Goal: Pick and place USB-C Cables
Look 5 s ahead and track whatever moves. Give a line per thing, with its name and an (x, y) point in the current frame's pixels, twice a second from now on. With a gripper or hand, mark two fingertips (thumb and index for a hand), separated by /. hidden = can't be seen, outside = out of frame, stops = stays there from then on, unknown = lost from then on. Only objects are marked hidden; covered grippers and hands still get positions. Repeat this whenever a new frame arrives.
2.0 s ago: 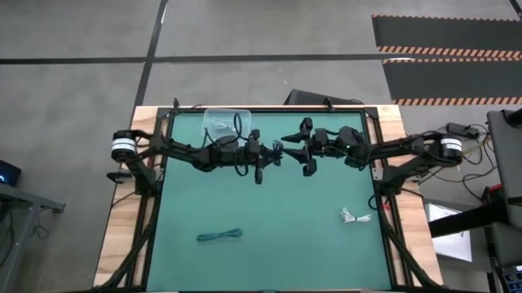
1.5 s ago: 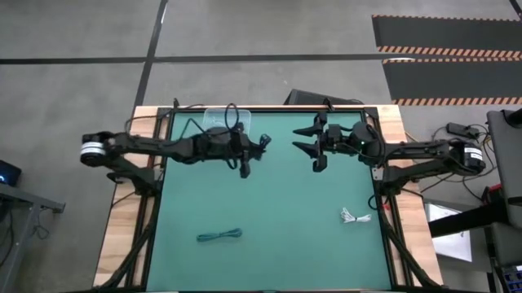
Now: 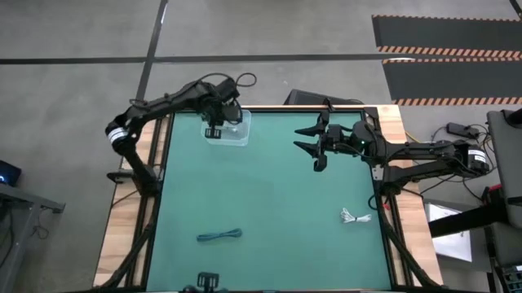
human hand: outside (188, 287)/(189, 278) (193, 285)/(197, 275) (196, 283)/(200, 272) (197, 283)/(201, 271) (197, 282)/(202, 270) (197, 282)/(202, 270) (197, 282)/(203, 267) outside outside outside
robot's left gripper: (222, 119)/(222, 120) (221, 116)/(221, 116) (225, 118)/(225, 119) (227, 121)/(227, 121) (228, 121)/(228, 122) (229, 121)/(229, 121) (229, 121)/(229, 122) (229, 121)/(229, 123) (230, 120)/(229, 122) (234, 114)/(234, 116) (250, 126)/(251, 129)

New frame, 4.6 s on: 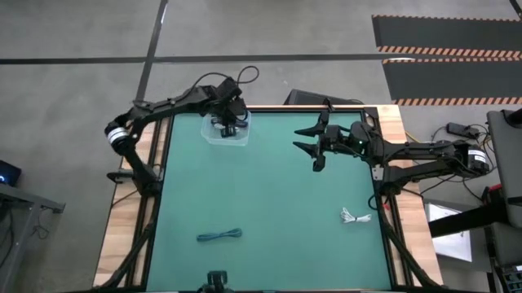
white bundled cable: (355, 216) (355, 216) (355, 216) (355, 216) hidden hidden hidden hidden (311, 195) (297, 181) (279, 165)
robot's left gripper: (237, 116)/(237, 118) (252, 130)/(252, 133) (254, 137)/(254, 140) stops
robot's right gripper: (294, 141)/(295, 133) (293, 147)/(294, 139) (295, 169)/(295, 163) (314, 190)/(317, 186) (349, 212)/(350, 206) (354, 223)/(355, 215) (353, 223)/(353, 216) (352, 220)/(352, 220) (318, 207)/(318, 207) (283, 176)/(283, 176) (266, 160)/(266, 160)

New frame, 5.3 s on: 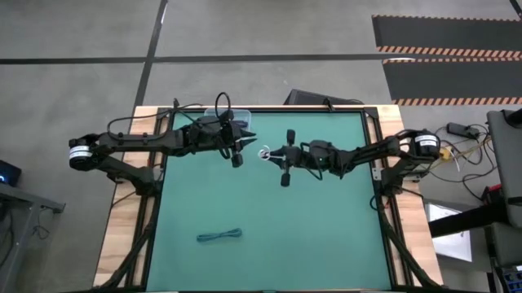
white bundled cable: (268, 155) (275, 151) (275, 150) (275, 151) (275, 151) (276, 150) (277, 148) (273, 143) (256, 132) (240, 120) (230, 117)
robot's left gripper: (256, 134)/(256, 137) (255, 147)/(256, 150) (258, 155)/(258, 158) (263, 155)/(264, 159) (270, 150)/(271, 159) (273, 151)/(275, 158) (274, 154)/(274, 154) (272, 150)/(272, 151) (250, 137)/(250, 138) (234, 121)/(234, 121) (223, 119)/(223, 119)
robot's right gripper: (263, 155)/(263, 155) (271, 152)/(271, 152) (272, 151)/(272, 151) (272, 152)/(272, 152) (272, 152)/(272, 152) (272, 153)/(272, 153) (272, 154)/(272, 149) (272, 155)/(273, 147) (277, 149)/(279, 142) stops

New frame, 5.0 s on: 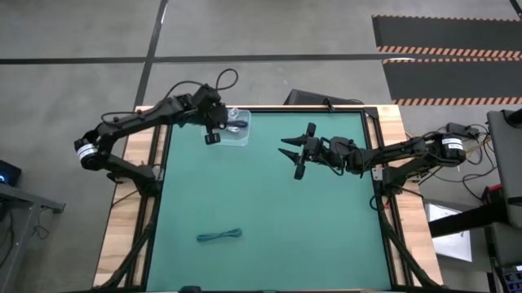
white bundled cable: (230, 117) (231, 122) (231, 126) (231, 127) (230, 128) (230, 128) (230, 129) (230, 129) (230, 129) (230, 129) hidden
robot's left gripper: (223, 119)/(223, 119) (225, 121)/(225, 121) (225, 124)/(225, 124) (228, 126)/(228, 127) (227, 127)/(227, 127) (227, 129)/(227, 129) (229, 128)/(229, 129) (228, 127)/(228, 129) (228, 123)/(228, 126) (234, 121)/(235, 125) (244, 158)/(245, 162)

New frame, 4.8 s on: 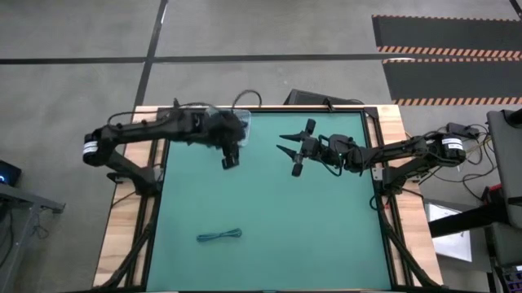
teal bundled cable: (219, 235) (219, 235) (219, 235) (219, 235) (219, 235) (219, 235) (219, 235) (219, 235) (219, 234) (221, 228) (221, 209)
robot's left gripper: (241, 140)/(242, 144) (244, 184)/(244, 188) (227, 220)/(228, 224) (218, 240)/(218, 244) (214, 235)/(215, 239) (215, 234)/(216, 237) (217, 237)/(218, 241) (218, 238)/(219, 241) (218, 239)/(218, 240) (220, 235)/(220, 235) (219, 211)/(219, 211)
robot's right gripper: (277, 144)/(280, 137) (277, 144)/(279, 136) (277, 145)/(279, 138) (277, 145)/(279, 138) (277, 145)/(279, 138) (277, 145)/(279, 138) (277, 145)/(279, 138) (277, 145)/(279, 138) (277, 145)/(279, 138) (276, 148)/(278, 141) (275, 166)/(275, 158)

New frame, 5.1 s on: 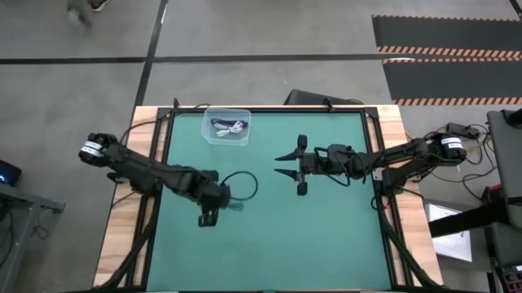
teal bundled cable: (221, 205) (223, 176) (226, 148) (227, 124) stops
robot's left gripper: (219, 206)/(219, 206) (221, 175)/(221, 175) (227, 140)/(227, 140) (227, 122)/(227, 122) (226, 118)/(226, 118) (227, 117)/(227, 117) (227, 116)/(227, 118) (230, 119)/(230, 121) (243, 154)/(243, 157) (227, 163)/(227, 166) (215, 161)/(215, 164)
robot's right gripper: (275, 168)/(275, 160) (284, 173)/(284, 165) (297, 170)/(297, 162) (297, 170)/(297, 162) (297, 170)/(297, 162) (297, 170)/(297, 162) (297, 170)/(297, 162) (297, 171)/(297, 163) (303, 163)/(303, 155) (318, 156)/(319, 148) (325, 154)/(326, 146)

